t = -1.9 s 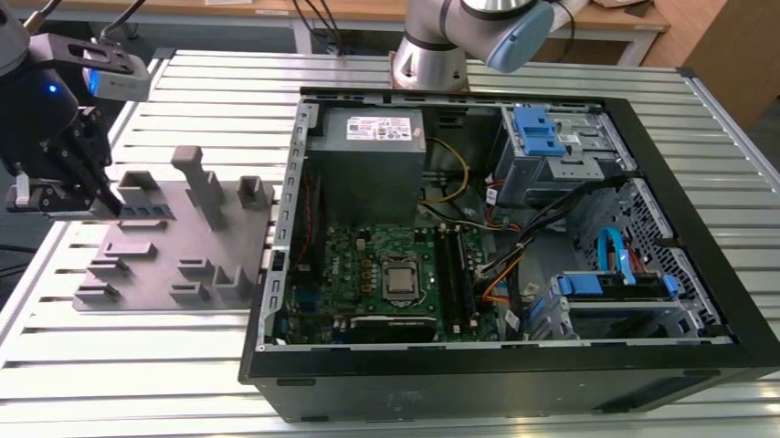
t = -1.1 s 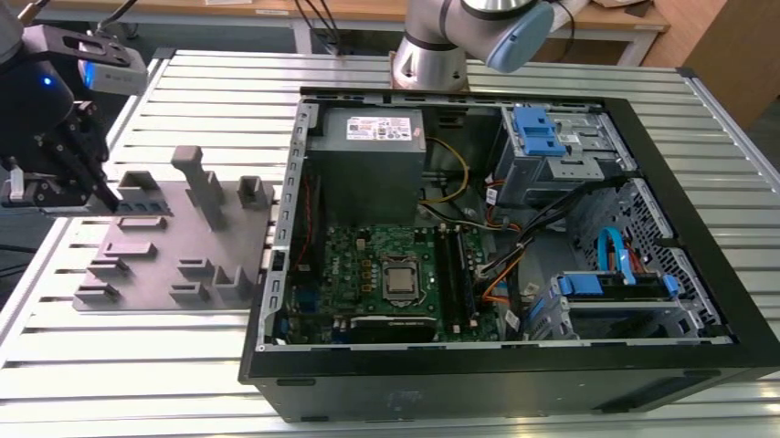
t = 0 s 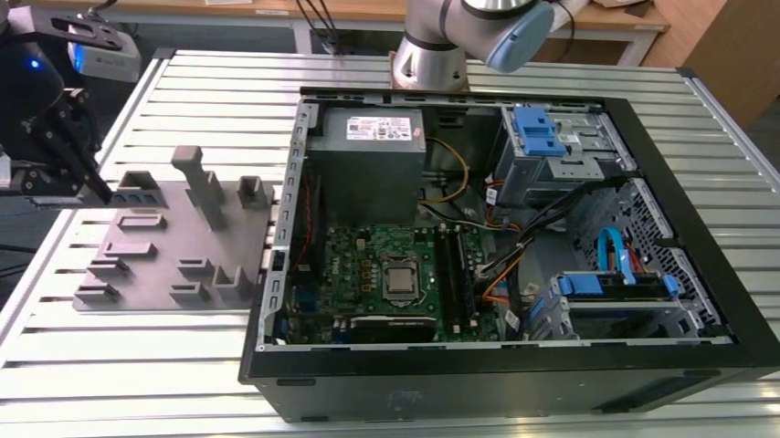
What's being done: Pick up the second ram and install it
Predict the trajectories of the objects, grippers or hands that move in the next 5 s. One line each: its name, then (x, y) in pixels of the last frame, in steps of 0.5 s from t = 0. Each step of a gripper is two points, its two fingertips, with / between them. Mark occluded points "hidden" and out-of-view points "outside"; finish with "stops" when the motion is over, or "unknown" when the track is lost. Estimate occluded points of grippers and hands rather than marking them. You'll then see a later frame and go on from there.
blue RAM stick: (96, 198) (90, 193) (85, 189) (81, 184) (77, 179) (71, 170) (64, 161) (56, 151) (48, 142) (45, 138) (56, 136)
gripper: (102, 199)/(100, 202) (98, 194)/(96, 197) (93, 188)/(92, 191) (89, 183)/(88, 186) (85, 177)/(83, 180) (79, 170)/(77, 173) (71, 160)/(69, 163) (63, 150)/(61, 153) (54, 139)/(52, 142) stops

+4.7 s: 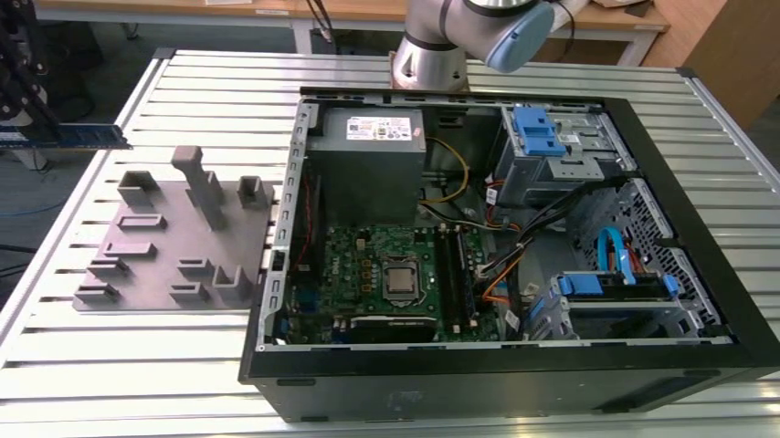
blue RAM stick: (44, 136) (64, 136) (85, 136) (107, 136) (135, 137) (163, 138) (190, 138) (216, 139) (242, 139) (269, 140) (295, 140)
gripper: (52, 136)/(50, 139) (66, 136)/(64, 139) (93, 137)/(91, 140) (120, 137)/(119, 140) (147, 138)/(146, 141) (173, 139)/(172, 142) (200, 139)/(199, 142) (226, 140)/(225, 143) (252, 140)/(251, 143) (278, 141)/(277, 144) (303, 141)/(302, 144)

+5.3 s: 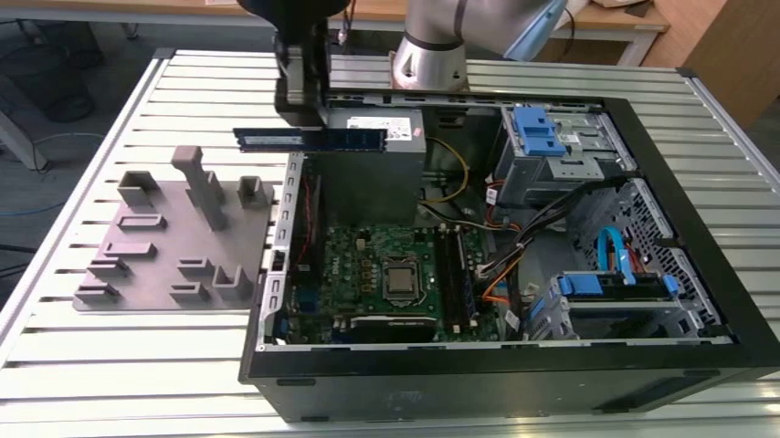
blue RAM stick: (311, 140) (322, 140) (333, 140) (345, 141) (356, 141) (374, 142) (394, 144) (408, 148) (414, 155) (424, 158) (426, 159)
gripper: (318, 142)/(318, 144) (339, 142)/(339, 145) (354, 142)/(354, 145) (358, 143)/(358, 145) (362, 143)/(362, 146) (381, 144)/(381, 147) (403, 145)/(403, 148) (413, 149)/(413, 152) (419, 157)/(419, 160) (429, 161)/(430, 164) (431, 161)/(431, 164)

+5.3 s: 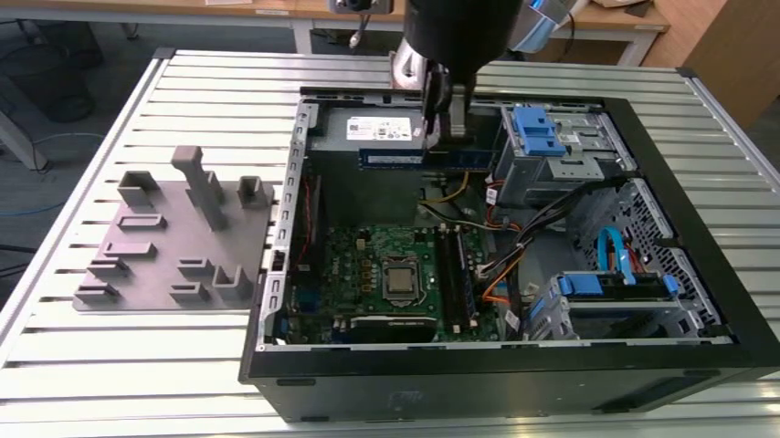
blue RAM stick: (427, 159) (437, 162) (439, 174) (440, 186) (439, 193) (441, 204) (444, 215) (447, 226) (450, 237) stops
gripper: (432, 161)/(432, 164) (442, 163)/(443, 166) (445, 172)/(445, 175) (445, 186)/(445, 189) (444, 195)/(444, 198) (443, 202)/(443, 205) (450, 211)/(451, 214) (453, 224)/(453, 227) (453, 237)/(453, 240) stops

